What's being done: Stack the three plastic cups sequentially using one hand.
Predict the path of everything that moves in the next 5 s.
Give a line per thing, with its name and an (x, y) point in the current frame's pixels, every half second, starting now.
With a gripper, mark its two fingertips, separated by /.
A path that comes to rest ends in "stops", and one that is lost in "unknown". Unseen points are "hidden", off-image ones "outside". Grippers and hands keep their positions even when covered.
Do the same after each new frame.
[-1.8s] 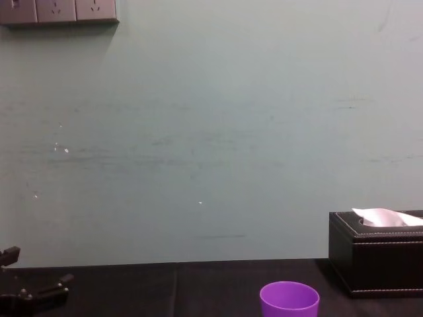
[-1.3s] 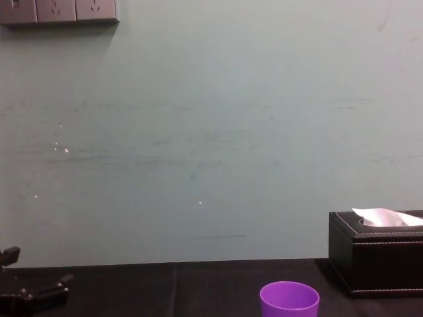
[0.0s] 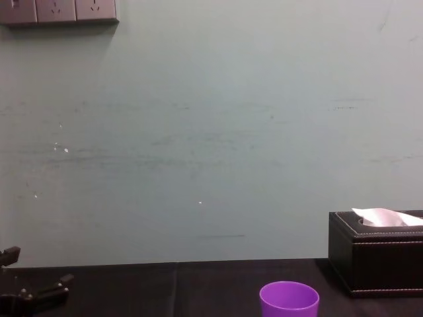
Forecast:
yellow-green plastic cup: hidden hidden (422, 316) (418, 288) (378, 253) (334, 245) (302, 247) (288, 252) (287, 256) (288, 259) (290, 264)
right gripper: outside outside outside (401, 281)/(422, 263) (359, 253)/(384, 237) (314, 245)/(338, 230) (281, 248)/(304, 233) (267, 253)/(289, 237) (266, 257)/(288, 241) (268, 260)/(290, 243) (270, 264)/(292, 248)

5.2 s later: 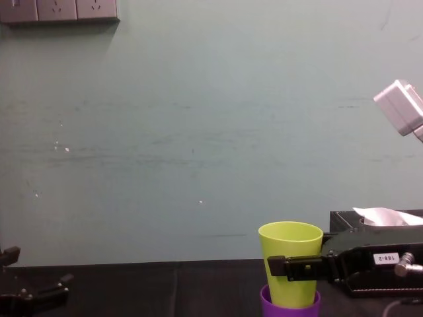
yellow-green plastic cup: (291, 266) (294, 269) (294, 269) (292, 290) (291, 311) stops
right gripper: (271, 266)/(293, 250) (274, 269)/(295, 253) (273, 269)/(295, 252) (278, 267)/(305, 246) (283, 266)/(315, 239) (340, 291)/(364, 256) (357, 316)/(379, 313) outside outside outside outside

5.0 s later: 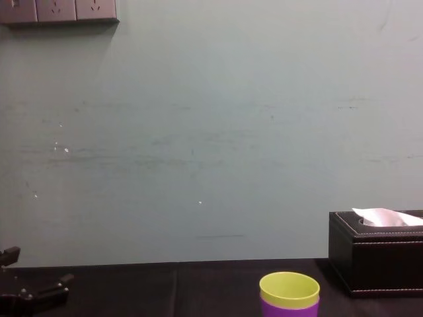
blue plastic cup: hidden hidden hidden hidden hidden hidden (342, 250) (325, 232) (302, 236) (294, 242) (289, 248)
right gripper: outside outside outside outside outside outside (325, 251)/(350, 234) (306, 232)/(330, 218) (283, 236)/(307, 221) (275, 242)/(299, 227) (271, 248)/(294, 232)

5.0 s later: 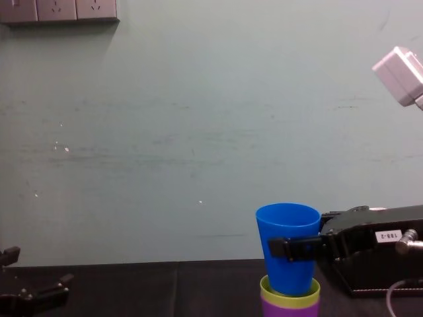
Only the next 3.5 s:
blue plastic cup: (289, 248) (289, 253) (289, 259) (289, 270) (290, 285) (291, 300) stops
right gripper: (271, 248)/(294, 232) (270, 253)/(294, 236) (269, 259)/(295, 240) (286, 257)/(315, 236) (314, 249)/(348, 227) (343, 242)/(381, 218) (382, 267)/(416, 242) (388, 273)/(422, 248)

